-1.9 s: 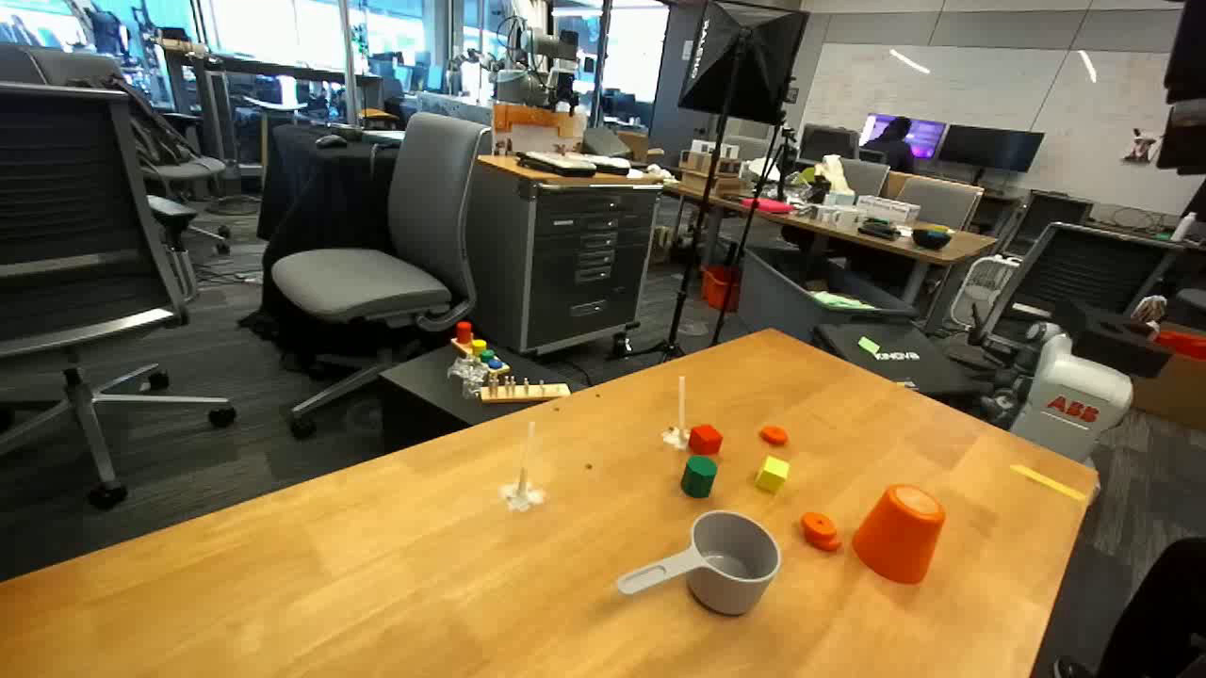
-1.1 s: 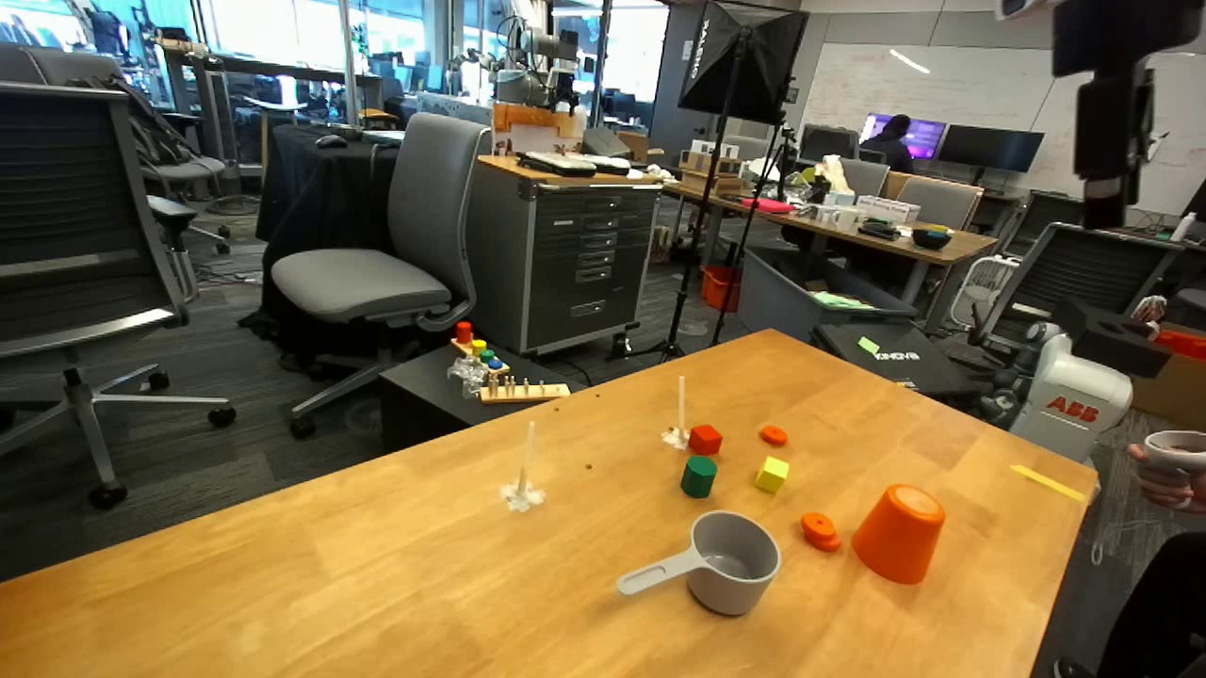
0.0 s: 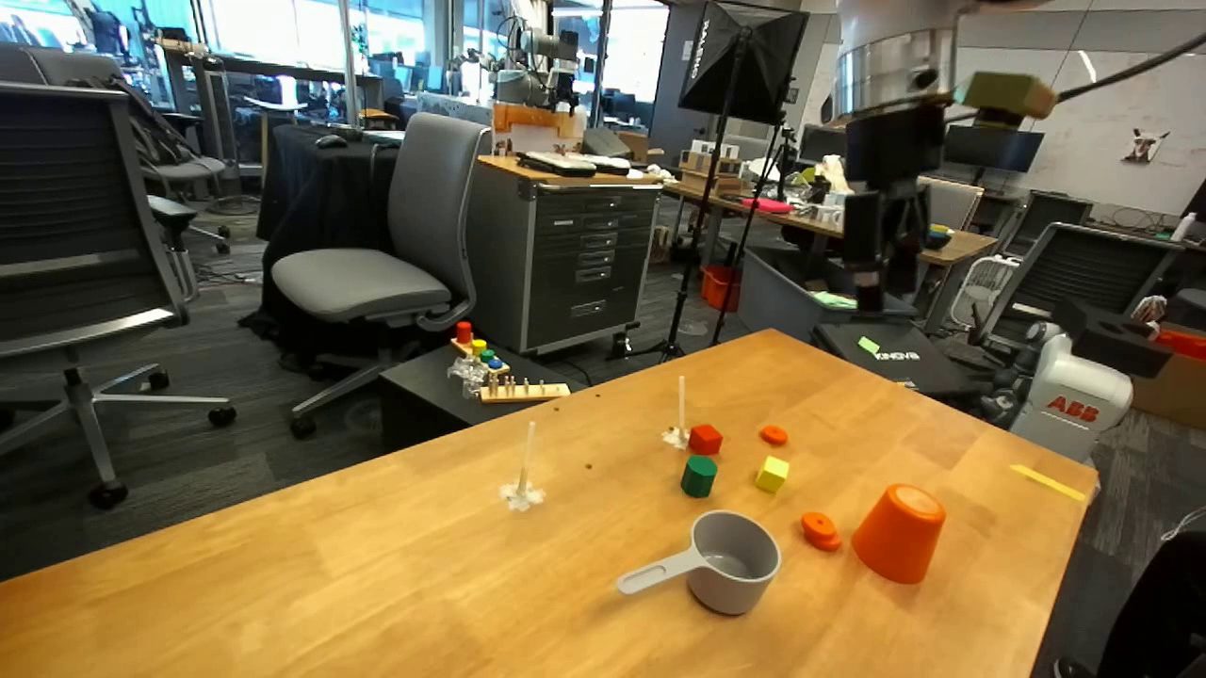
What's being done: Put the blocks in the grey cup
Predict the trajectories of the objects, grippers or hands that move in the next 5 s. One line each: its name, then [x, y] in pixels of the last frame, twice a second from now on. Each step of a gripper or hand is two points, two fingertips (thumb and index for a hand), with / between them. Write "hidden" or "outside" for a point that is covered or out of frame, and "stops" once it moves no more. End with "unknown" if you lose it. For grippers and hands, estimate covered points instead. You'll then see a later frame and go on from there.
green cylinder block: [699, 476] [699, 476] [699, 476] [699, 476] [699, 476] [699, 476] [692, 461] [663, 429] [652, 426] [690, 480] [704, 520]
human hand: outside outside outside [1200, 456]/[1187, 461] [1199, 482]/[1184, 487] [1200, 484]/[1185, 490] outside outside outside outside outside
gripper: [907, 290]/[876, 309] [752, 394]/[707, 401] [707, 418]/[660, 426] [733, 419]/[683, 428] [751, 431]/[703, 448] [727, 461]/[681, 480] [705, 465]/[683, 474] [672, 410]/[647, 411] [640, 429]/[610, 423] [725, 470]/[695, 465] [780, 476]/[748, 473]

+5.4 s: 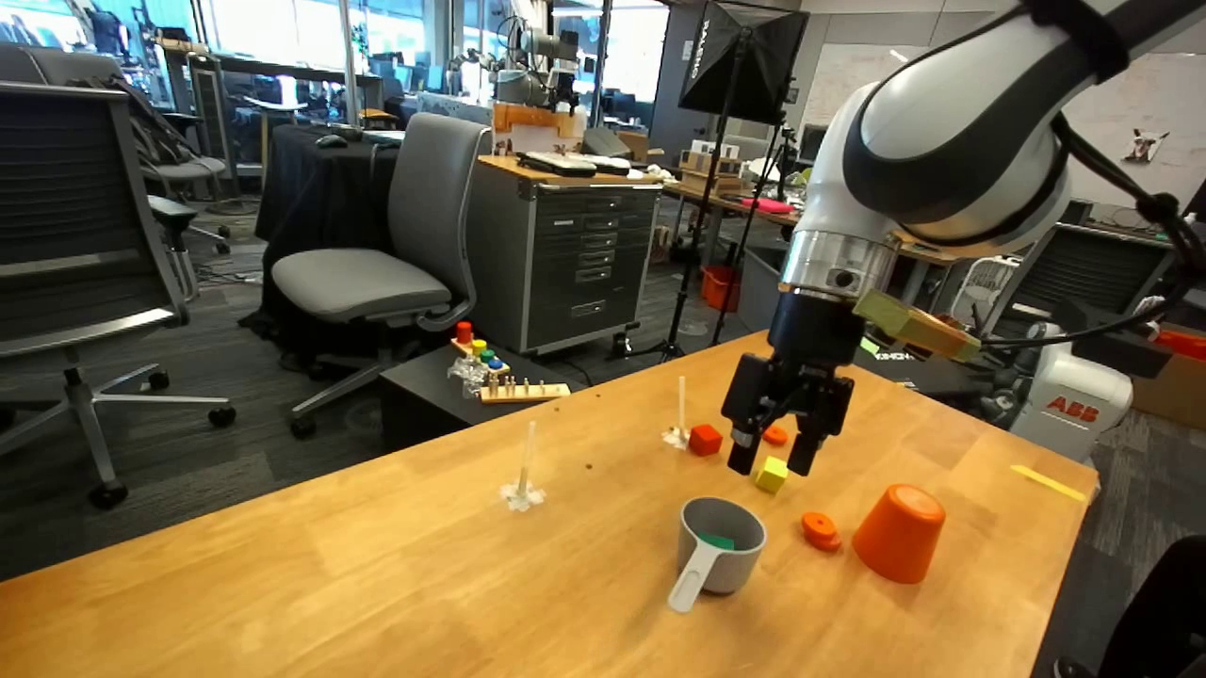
red block: [705, 441] [705, 441] [705, 441] [705, 441] [705, 441] [705, 441] [705, 441] [705, 441] [665, 437] [676, 444] [712, 462]
human hand: outside outside [1191, 438]/[1171, 436] [1147, 478]/[1123, 472] [1140, 492]/[1116, 486] [1152, 486]/[1137, 484] [1173, 476]/[1161, 480] [1193, 466]/[1186, 475] outside outside outside
gripper: [794, 474]/[741, 474] [802, 424]/[753, 427] [816, 356]/[769, 362] [773, 398]/[725, 412] [729, 411]/[682, 427] [730, 420]/[680, 435] [727, 428]/[698, 435] [720, 432]/[699, 435] [682, 433]/[659, 433] [663, 423]/[637, 422] [730, 450]/[702, 451]

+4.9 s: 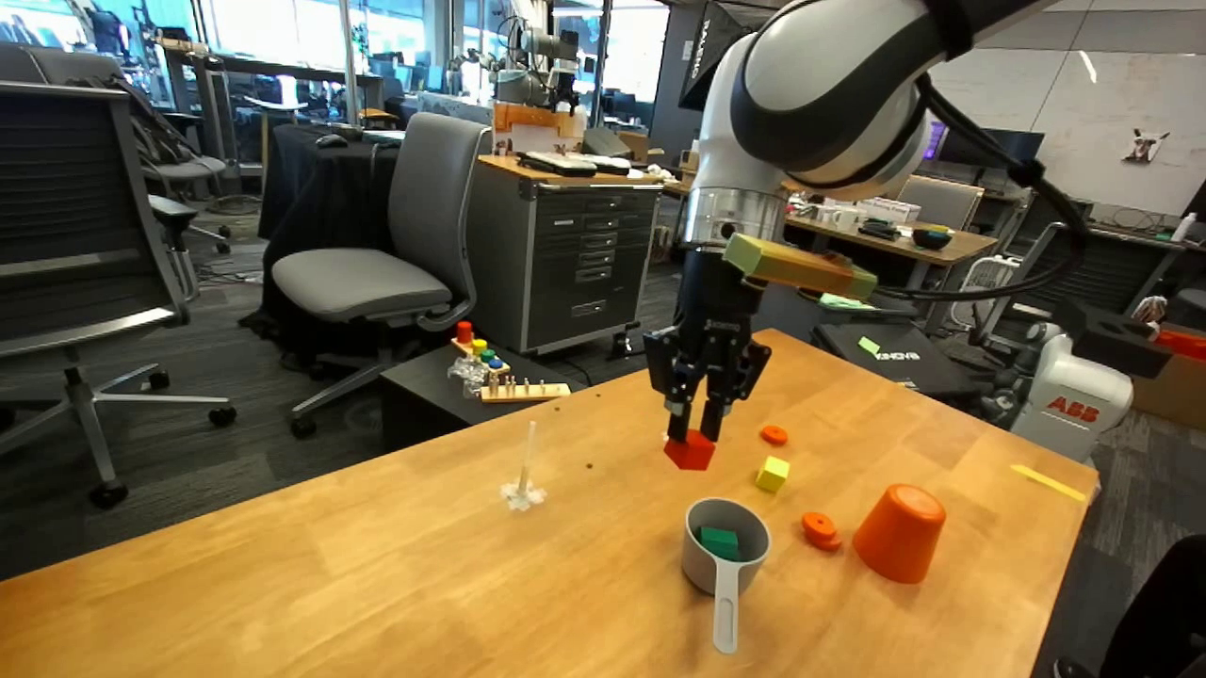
red block: [690, 450] [750, 485] [746, 515] [726, 544] stops
human hand: outside outside outside outside outside [1201, 436]/[1193, 445] [1201, 449]/[1190, 455] [1199, 468]/[1183, 470] [1198, 475]/[1183, 481] [1202, 469]/[1190, 482] [1204, 465]/[1195, 482]
gripper: [707, 440]/[679, 440] [772, 477]/[744, 480] [777, 482]/[744, 489] [790, 463]/[735, 481] [822, 403]/[779, 430] [805, 405]/[766, 436] [811, 418]/[778, 457] [806, 435]/[779, 479] [797, 455]/[772, 501] [783, 470]/[772, 491] [766, 470]/[756, 489]

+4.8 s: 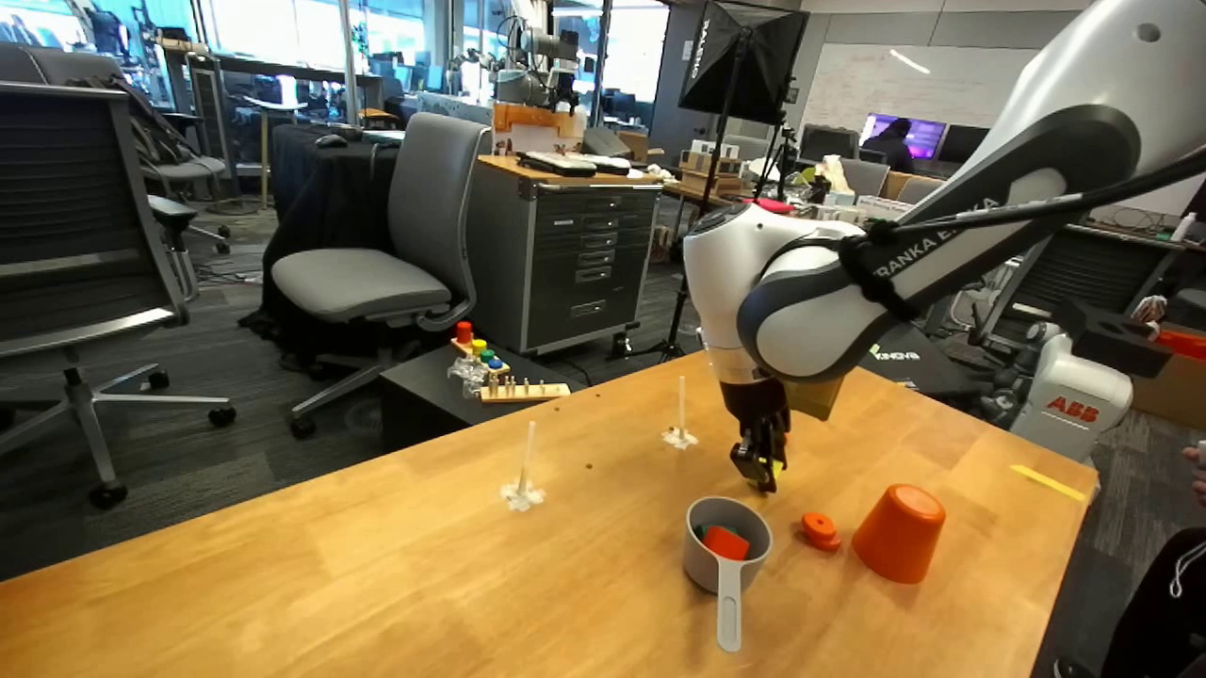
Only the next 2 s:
yellow cube block: [767, 475] [730, 468] [710, 460] [701, 490] [692, 520]
gripper: [777, 468]/[768, 489] [742, 464]/[732, 484] [724, 452]/[714, 474] [735, 489]/[726, 514] [749, 478]/[727, 533]

